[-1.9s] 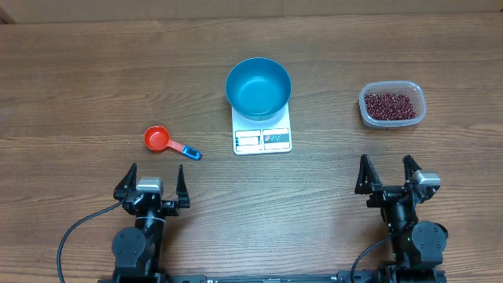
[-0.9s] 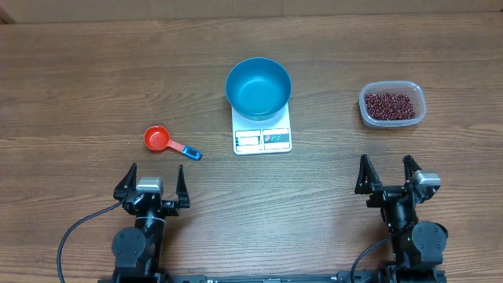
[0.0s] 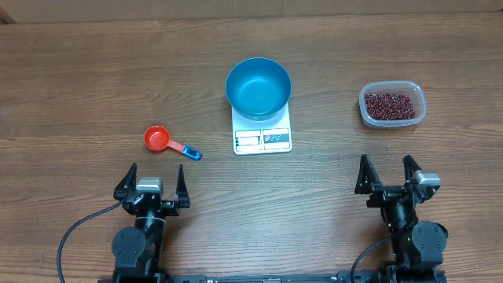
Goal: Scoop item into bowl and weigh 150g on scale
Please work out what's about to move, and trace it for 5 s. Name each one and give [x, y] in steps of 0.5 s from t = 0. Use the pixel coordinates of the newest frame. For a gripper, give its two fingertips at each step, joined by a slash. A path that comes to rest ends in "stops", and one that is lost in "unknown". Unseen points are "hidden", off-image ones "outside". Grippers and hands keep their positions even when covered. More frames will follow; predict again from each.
robot's left gripper: [137, 165]/[180, 166] [137, 165]/[180, 166] [137, 164]/[180, 166] [148, 162]/[190, 168] [116, 165]/[162, 159] [129, 133]/[174, 129] [172, 144]/[207, 139] [143, 165]/[168, 135] [143, 164]/[162, 135] [147, 157]/[163, 133] [152, 152]/[161, 139]

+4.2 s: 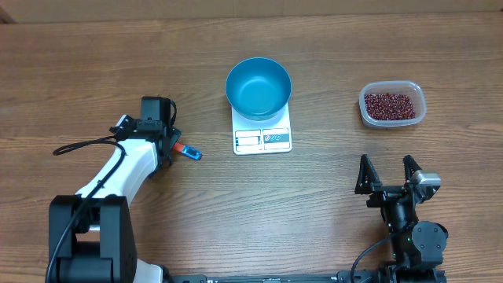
red measuring scoop with blue handle: [168, 142] [168, 142] [168, 142] [171, 145] [178, 131] [183, 139] [188, 147] [190, 156] [194, 160] [199, 161] [204, 162]
robot's left gripper: [145, 161]/[163, 135] [149, 154]/[162, 134] [153, 149]/[160, 138] [155, 146]/[155, 146] [160, 132]/[160, 132] [172, 137]/[172, 137] [173, 150]/[173, 150] [173, 163]/[173, 162] [179, 164]/[179, 164] [187, 165]/[187, 165] [190, 166]/[190, 165]
robot's right gripper: [365, 157]/[405, 157] [365, 157]/[405, 157] [365, 157]/[405, 157] [365, 157]/[405, 157] [365, 157]/[404, 157] [365, 157]/[405, 157] [355, 160]/[389, 156] [331, 180]/[337, 178] [328, 185]/[338, 176] [330, 182]/[338, 174] [320, 159]/[327, 158]

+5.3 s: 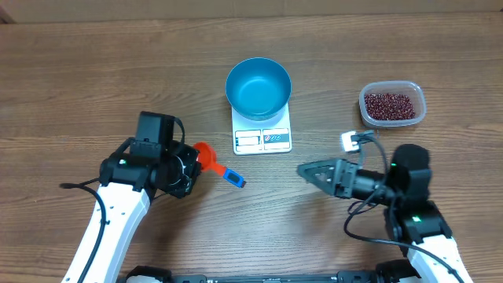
red measuring scoop with blue handle: [214, 164] [211, 170] [219, 175] [225, 176] [232, 177] [237, 177] [240, 178] [241, 178] [242, 180] [244, 182] [253, 185]
robot's left gripper: [199, 168]/[199, 168] [196, 180]/[196, 180] [204, 184]/[204, 184] [211, 186]/[211, 186] [215, 184]/[215, 184] [221, 185]/[221, 185] [224, 187]/[224, 186] [225, 186]/[225, 186] [225, 186]/[225, 186] [222, 194]/[227, 179] [215, 205]/[230, 168]
robot's right gripper: [299, 170]/[305, 172] [246, 188]/[263, 185] [237, 181]/[250, 182] [240, 179]/[249, 181] [239, 181]/[246, 182] [239, 182]/[244, 183] [240, 182]/[244, 183] [243, 182]/[244, 182] [244, 183]/[244, 183] [244, 184]/[244, 184] [250, 190]/[251, 190]

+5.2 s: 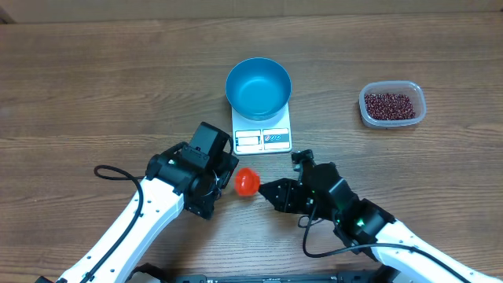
red measuring scoop with blue handle: [259, 186] [294, 181] [307, 165] [320, 149] [337, 140] [343, 139] [343, 141] stops
robot's left gripper: [211, 203]/[229, 167] [192, 191]/[217, 160] [187, 167]/[224, 156] [218, 148]/[218, 148] [264, 141]/[264, 141] [271, 137]/[271, 137] [272, 139]/[273, 139] [268, 134]/[268, 134] stops
robot's right gripper: [262, 189]/[262, 189] [295, 186]/[295, 186] [309, 174]/[309, 174] [318, 157]/[318, 157] [343, 144]/[343, 144] [344, 145]/[344, 145] stops

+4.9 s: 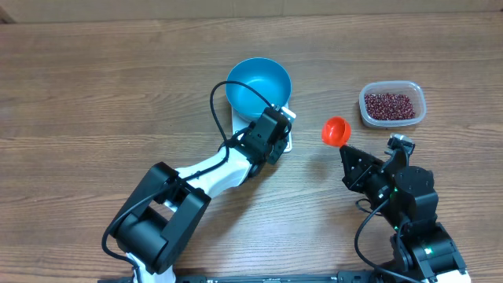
red measuring scoop with blue handle: [342, 143] [342, 144] [342, 144] [342, 146] [332, 157] [324, 166] [323, 169] stops
robot's left gripper: [271, 134]/[271, 134] [269, 137]/[269, 137] [264, 145]/[264, 145] [246, 144]/[260, 155] [222, 149]/[256, 176] [207, 153]/[239, 180] [209, 152]/[241, 180] [209, 151]/[241, 179] [212, 148]/[244, 177] [203, 146]/[235, 173] [193, 147]/[227, 172]
robot's right gripper: [344, 149]/[344, 149] [344, 149]/[344, 149] [344, 149]/[344, 149] [343, 151]/[343, 151] [338, 161]/[338, 161] [326, 171]/[326, 171] [325, 173]/[326, 173] stops

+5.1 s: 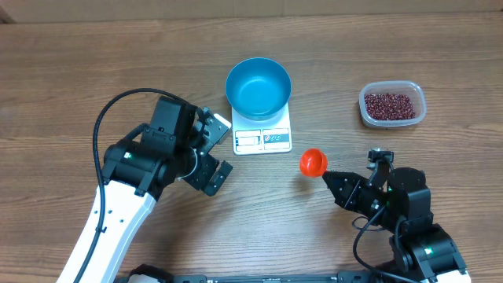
red measuring scoop with blue handle: [324, 172] [324, 173] [324, 174] [324, 174] [332, 174] [347, 169] [362, 144] [366, 134] [387, 117] [400, 101] hidden
robot's right gripper: [326, 176]/[326, 176] [326, 177]/[326, 177] [326, 177]/[326, 177] [326, 177]/[326, 177] [328, 176]/[328, 176] [349, 174]/[349, 174] [357, 146]/[357, 146] [359, 132]/[359, 132] [385, 120]/[385, 120] [399, 103]/[399, 103] [405, 102]/[405, 102]

